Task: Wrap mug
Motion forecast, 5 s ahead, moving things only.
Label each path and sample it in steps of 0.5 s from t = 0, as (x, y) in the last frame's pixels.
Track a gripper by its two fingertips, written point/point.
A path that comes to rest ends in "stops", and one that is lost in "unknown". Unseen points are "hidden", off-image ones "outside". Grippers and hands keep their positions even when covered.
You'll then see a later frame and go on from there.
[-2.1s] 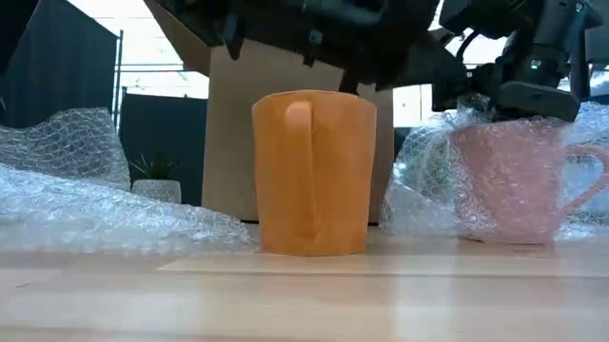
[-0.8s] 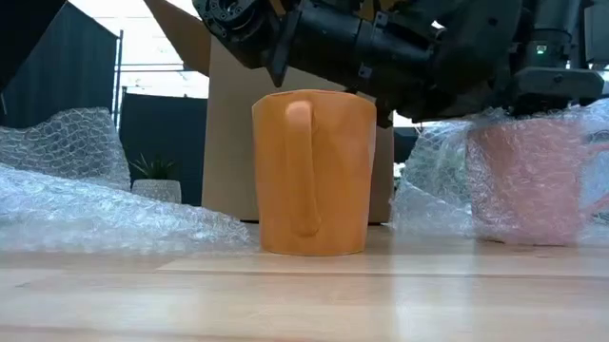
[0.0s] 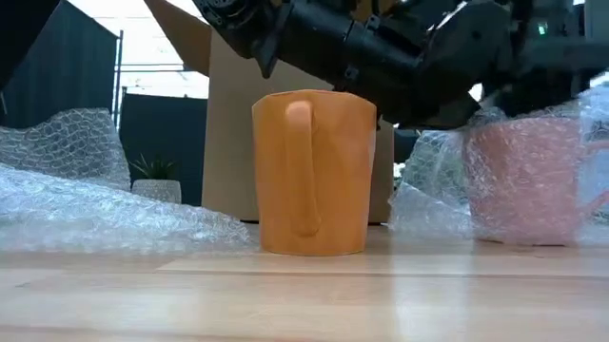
pink mug: (528, 181) (527, 181) (532, 181) (537, 181) (540, 181) (542, 181) (546, 182) (555, 182) (561, 181) stops
bubble wrap sheet: (512, 170) (519, 155) (515, 170) (515, 179) (521, 170) (527, 159) (527, 165) (526, 179) (528, 179) (530, 177) (534, 172)
left gripper: (479, 120)/(471, 123) (477, 121)/(469, 124) (482, 120)/(474, 124) (491, 121)/(483, 125) (489, 125)/(481, 128) (484, 127)/(477, 130) (492, 126)/(484, 129) (507, 121)/(499, 125) (521, 113)/(513, 118) (514, 119)/(505, 123) (518, 117)/(510, 122)
right gripper: (506, 116)/(521, 115) (481, 100)/(491, 102) (505, 129)/(518, 129) (527, 144)/(539, 144) (519, 125)/(530, 127) (493, 104)/(505, 106) (499, 116)/(510, 117) (540, 143)/(551, 143) (545, 141)/(557, 141) (535, 119)/(550, 118) (529, 114)/(542, 115)

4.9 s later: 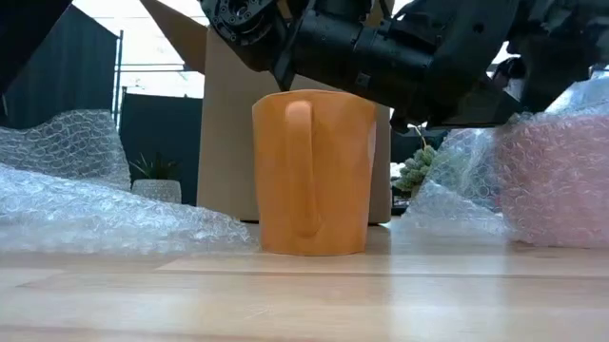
pink mug: (561, 181) (564, 180) (567, 178) (570, 175) (572, 172) (582, 175) stops
bubble wrap sheet: (533, 172) (538, 173) (549, 170) (556, 163) (559, 158) (559, 163) (557, 165) (559, 163) (562, 161) stops
left gripper: (520, 118)/(511, 123) (514, 116)/(506, 122) (511, 116)/(502, 122) (508, 116)/(500, 122) (507, 116)/(498, 123) (515, 98)/(507, 103) (533, 71)/(525, 75) (538, 74)/(530, 79) (538, 89)/(529, 94) (538, 103)/(528, 110) (538, 107)/(529, 114)
right gripper: (527, 111)/(540, 112) (534, 123)/(547, 123) (537, 120)/(550, 120) (553, 113)/(565, 113) (568, 100)/(581, 100) (571, 108)/(584, 108) (572, 107)/(586, 107) (573, 104)/(587, 103) (573, 101)/(587, 99) (573, 99)/(588, 96) (575, 98)/(590, 95)

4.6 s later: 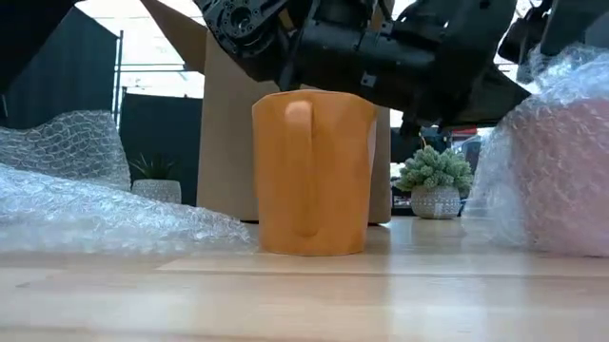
pink mug: (585, 176) (585, 176) (586, 176) (591, 175) (596, 175) (598, 175) stops
bubble wrap sheet: (565, 158) (565, 160) (565, 163) (570, 164) (574, 165) (576, 165) (579, 163) (577, 162) (575, 161) (573, 160) (575, 167)
left gripper: (538, 107)/(528, 114) (539, 107)/(529, 114) (536, 108)/(526, 115) (517, 113)/(509, 118) (510, 113)/(502, 117) (535, 104)/(526, 109) (539, 109)/(531, 115) (540, 109)/(532, 115) (540, 109)/(531, 116) (540, 110)/(532, 116) (554, 104)/(546, 111)
right gripper: (573, 98)/(588, 95) (576, 98)/(591, 95) (579, 99)/(593, 97) (579, 108)/(593, 105) (580, 114)/(594, 112) (581, 111)/(594, 109) (572, 102)/(586, 100) (569, 101)/(583, 98) (572, 96)/(586, 93) (569, 89)/(583, 87) (581, 112)/(595, 110)

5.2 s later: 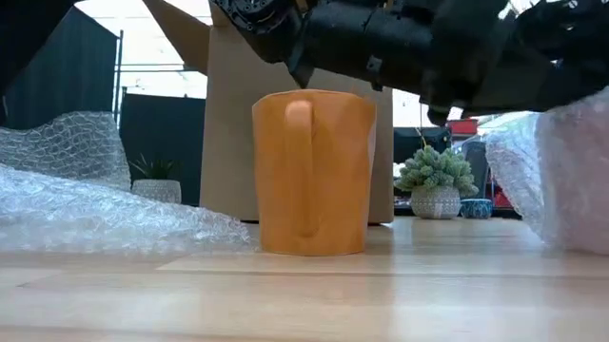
bubble wrap sheet: (577, 169) (576, 169) (575, 163) (574, 162) (573, 161) (572, 157) (570, 150) (568, 152) (562, 154) (553, 162) (550, 171)
left gripper: (568, 98)/(559, 105) (552, 111)/(543, 117) (563, 105)/(555, 112) (557, 109)/(549, 115) (554, 111)/(545, 117) (554, 110)/(546, 116) (555, 108)/(547, 115) (554, 104)/(545, 112) (550, 100)/(540, 106) (525, 115)/(513, 120) (508, 126)/(496, 132)
right gripper: (586, 113)/(599, 111) (586, 114)/(599, 112) (567, 101)/(582, 97) outside outside outside outside outside outside outside outside

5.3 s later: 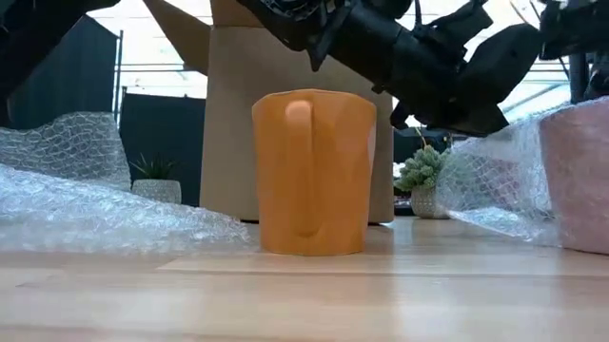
bubble wrap sheet: (550, 174) (550, 174) (548, 171) (542, 167) stops
left gripper: (507, 126)/(495, 133) (538, 66)/(528, 70) (537, 87)/(528, 92) (551, 85)/(540, 86) (566, 81)/(556, 85) (582, 89)/(570, 97) (593, 89)/(580, 96) (592, 90)/(579, 97) (592, 90)/(579, 98) (595, 90)/(582, 98) (598, 89)/(584, 98)
right gripper: (598, 113)/(607, 111) (597, 114)/(607, 112) (594, 114)/(606, 112) (589, 106)/(602, 105) (586, 106)/(600, 105) (590, 108)/(603, 106) (571, 81)/(584, 77) (571, 50)/(585, 48) (590, 105)/(603, 103) (570, 58)/(585, 56) (570, 54)/(585, 52)

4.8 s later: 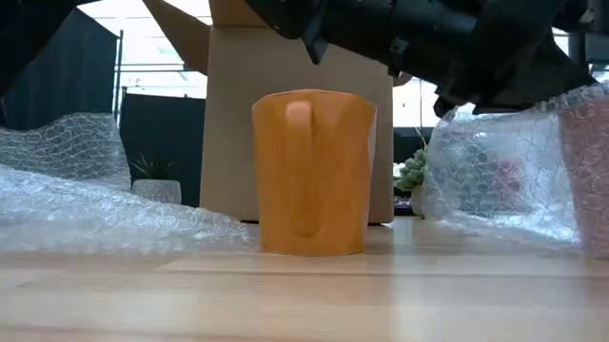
right gripper: (559, 29)/(574, 28) (588, 91)/(601, 87) (591, 88)/(605, 83) (593, 94)/(606, 89) (593, 95)/(606, 88) (586, 110)/(603, 106) (589, 107)/(605, 102) (585, 84)/(601, 77) (583, 69)/(598, 63) (583, 58)/(597, 58) (582, 51)/(596, 55)

